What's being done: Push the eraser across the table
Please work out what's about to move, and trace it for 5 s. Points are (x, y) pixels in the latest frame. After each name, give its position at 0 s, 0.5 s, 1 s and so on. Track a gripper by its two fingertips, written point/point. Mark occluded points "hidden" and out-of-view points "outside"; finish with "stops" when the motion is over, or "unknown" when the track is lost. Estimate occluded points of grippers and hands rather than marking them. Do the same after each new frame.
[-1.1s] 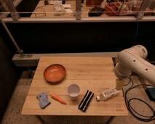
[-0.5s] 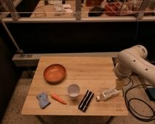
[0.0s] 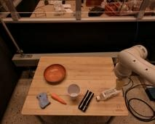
robot's right gripper: (119, 90)/(114, 73) (119, 90)/(114, 73) (117, 95)/(112, 77) (116, 99)/(110, 80) (115, 101)/(109, 82) (114, 103)/(108, 83) (112, 105)/(106, 85) (110, 105)/(105, 88) (108, 103)/(104, 92) (104, 103)/(104, 101) (103, 104)/(102, 103)

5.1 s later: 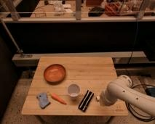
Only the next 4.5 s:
black and white striped eraser: (86, 101) (86, 101) (86, 101) (85, 101) (84, 100) (83, 100) (80, 101) (77, 102) (75, 102) (73, 102)
translucent plastic cup: (74, 91) (74, 91) (74, 91) (74, 91) (74, 91) (74, 91) (73, 91) (72, 91) (70, 90) (69, 89)
robot's right gripper: (102, 105)/(102, 103) (100, 105)/(99, 104) (97, 104)/(97, 103) (94, 103)/(93, 102) (91, 101)/(91, 100) (88, 101)/(88, 100) (85, 102)/(84, 101) (81, 102)/(81, 101) (80, 103)/(79, 102) (77, 103)/(77, 102)

